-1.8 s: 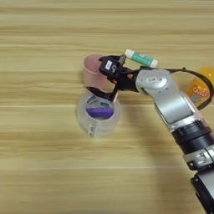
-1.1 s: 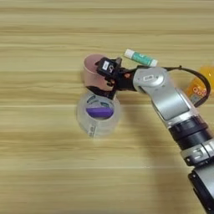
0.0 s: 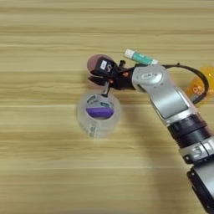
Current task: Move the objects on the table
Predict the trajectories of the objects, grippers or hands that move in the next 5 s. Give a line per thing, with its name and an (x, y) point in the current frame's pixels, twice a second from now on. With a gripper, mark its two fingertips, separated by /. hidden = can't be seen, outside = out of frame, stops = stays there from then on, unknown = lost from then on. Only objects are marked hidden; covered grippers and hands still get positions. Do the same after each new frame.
pink plastic cup: (101, 72) (102, 71) (108, 71) (121, 69) (135, 68) (149, 81) (157, 89) stops
black robot gripper: (88, 78)/(90, 72) (89, 78)/(92, 72) (95, 76)/(98, 71) (108, 73)/(113, 67) (122, 69)/(127, 63) (135, 81)/(141, 75) (143, 88)/(150, 82) (142, 89)/(152, 79) (139, 88)/(156, 71) (142, 83)/(167, 62) (157, 74)/(191, 55)

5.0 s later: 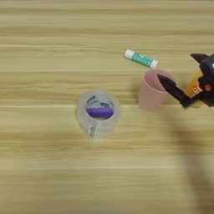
pink plastic cup: (157, 90) (157, 90) (157, 90) (157, 90) (157, 90) (157, 90) (154, 88) (153, 87) (157, 86) (164, 85) (165, 85)
black robot gripper: (157, 74)/(191, 55) (152, 94)/(184, 78) (147, 113)/(177, 102) (141, 116)/(169, 108) (136, 116)/(165, 109) (131, 114)/(160, 107) (130, 106)/(158, 101) (133, 101)/(161, 97) (138, 99)/(166, 96) (144, 98)/(171, 96) (138, 109)/(167, 106)

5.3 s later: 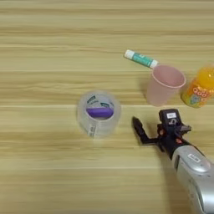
clear tape roll: (99, 114) (99, 114) (99, 114) (99, 114) (99, 114) (100, 111) (100, 108) (103, 103) (108, 95) (112, 91) (113, 90)
purple block: (100, 112) (100, 112) (100, 112) (100, 112) (100, 112) (100, 110) (100, 108) (102, 104) (108, 94) (112, 90) (113, 89)
black robot gripper: (133, 116)/(163, 113) (128, 128)/(156, 118) (117, 141)/(142, 127) (105, 154)/(127, 136) (93, 167)/(112, 144) (77, 160)/(96, 137) (60, 152)/(79, 128) (52, 142)/(71, 118) (60, 126)/(81, 106) (64, 119)/(86, 100) (70, 100)/(95, 84)

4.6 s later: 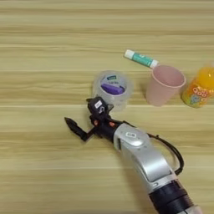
black robot gripper: (65, 117)/(86, 100) (72, 94)/(99, 78) (80, 71)/(111, 56) (88, 48)/(123, 34) (132, 37)/(175, 29) (166, 37)/(205, 33) (189, 45)/(212, 43) (201, 56)/(212, 56) (204, 64)/(212, 65) (202, 68)/(212, 70) (195, 71)/(212, 73)

